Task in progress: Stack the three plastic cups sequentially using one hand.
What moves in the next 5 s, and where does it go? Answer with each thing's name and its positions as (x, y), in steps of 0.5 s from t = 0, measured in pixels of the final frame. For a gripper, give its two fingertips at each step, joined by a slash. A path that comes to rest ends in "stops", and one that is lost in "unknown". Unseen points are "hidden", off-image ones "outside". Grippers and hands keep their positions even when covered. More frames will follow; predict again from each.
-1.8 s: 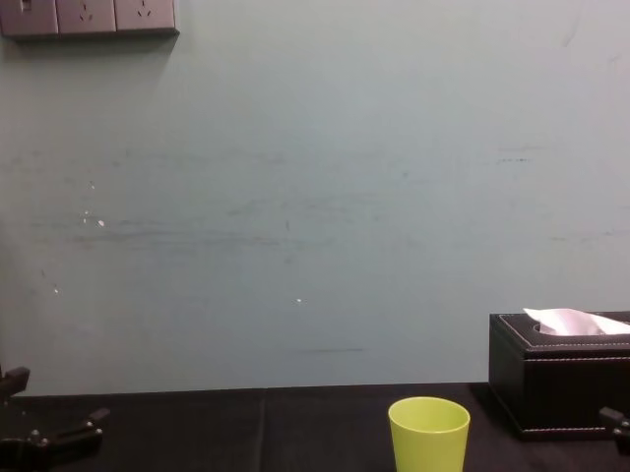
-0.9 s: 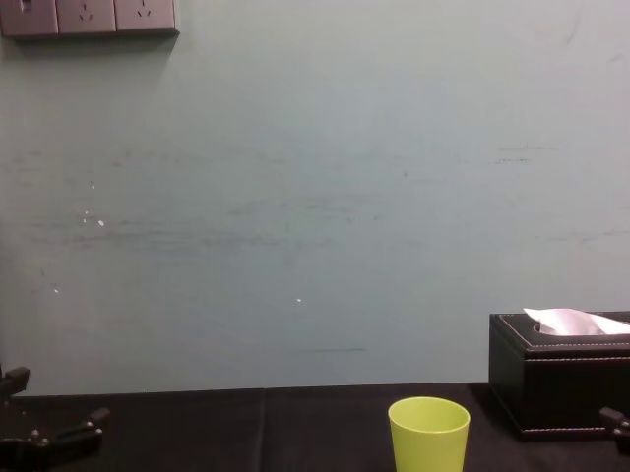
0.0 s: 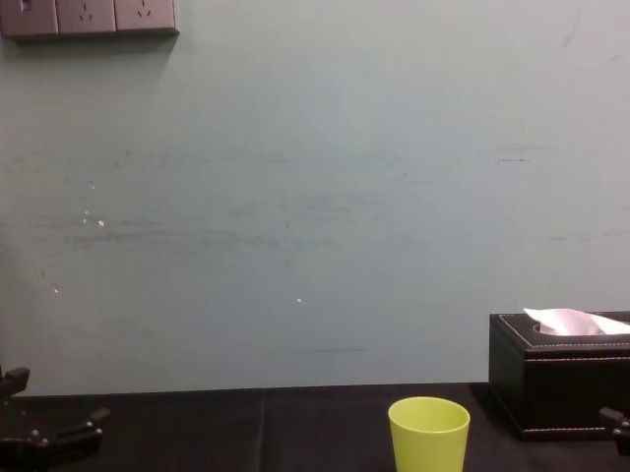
right gripper: (603, 416)/(628, 381) (619, 410)/(628, 375) outside outside outside outside outside outside outside outside outside

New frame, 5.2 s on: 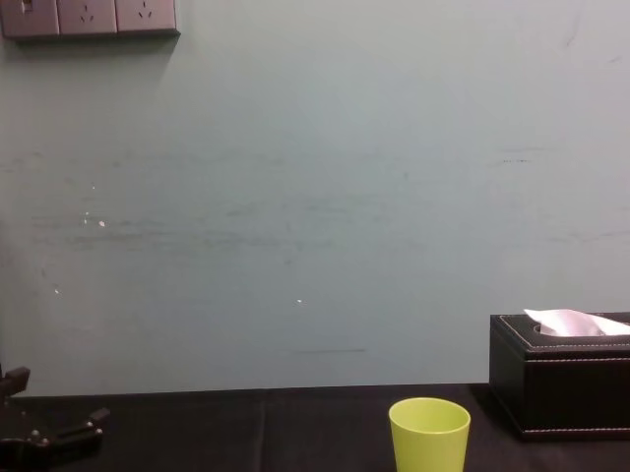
purple plastic cup: hidden hidden hidden hidden (589, 470) (536, 389) (481, 356) (462, 353) (449, 349) (443, 352) (438, 356)
right gripper: outside outside outside outside outside (495, 393)/(554, 365) (440, 356)/(494, 332) (423, 353)/(474, 331) (411, 349)/(462, 327) (406, 351)/(455, 330) (402, 355)/(450, 334)

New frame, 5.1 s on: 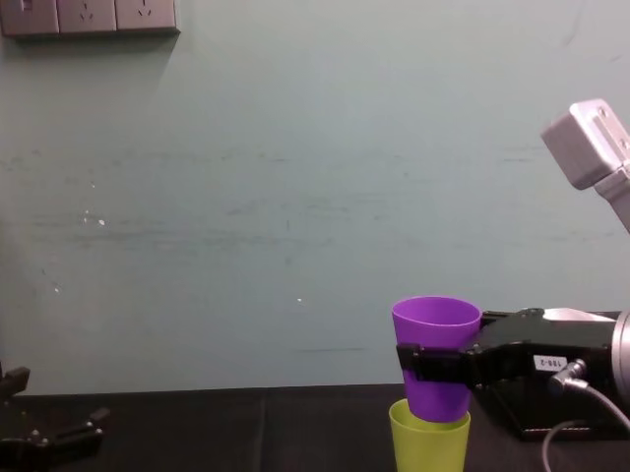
purple plastic cup: (437, 357) (433, 366) (431, 373) (430, 378) (429, 439) stops
right gripper: (401, 356)/(449, 334) (398, 366)/(445, 344) (395, 374)/(442, 351) (394, 379)/(441, 355) (390, 383)/(452, 345) (395, 383)/(457, 343) (435, 409)/(496, 367) (463, 470)/(518, 426) outside outside outside

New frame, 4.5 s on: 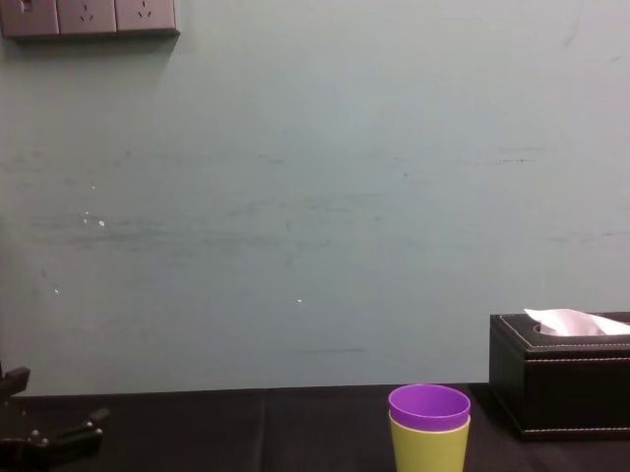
blue plastic cup: hidden hidden hidden hidden hidden hidden hidden (421, 456) (441, 381) (446, 337) (440, 332)
right gripper: outside outside outside outside outside outside outside (384, 457)/(434, 452) (403, 388)/(455, 360) (410, 340)/(459, 318) (406, 333)/(453, 313)

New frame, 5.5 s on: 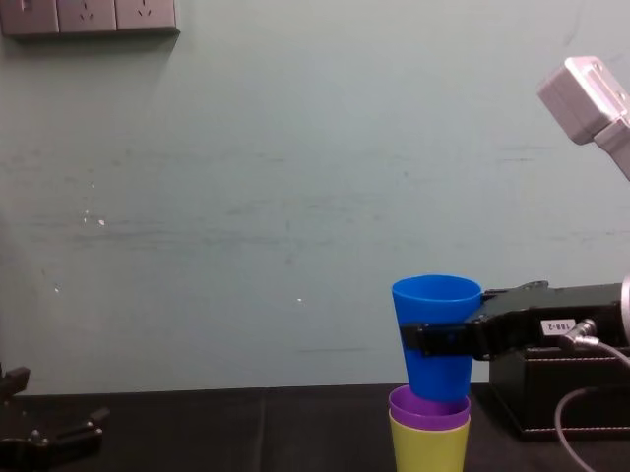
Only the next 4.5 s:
blue plastic cup: (437, 335) (438, 344) (435, 349) (431, 360) (430, 361) (430, 388) (429, 427) stops
right gripper: (404, 335)/(450, 315) (405, 343)/(451, 323) (402, 348)/(448, 327) (398, 360)/(444, 339) (398, 362)/(443, 340) (395, 365)/(448, 336) (397, 363)/(458, 329) (433, 356)/(495, 323) (505, 370)/(569, 337) (545, 395)/(610, 363)

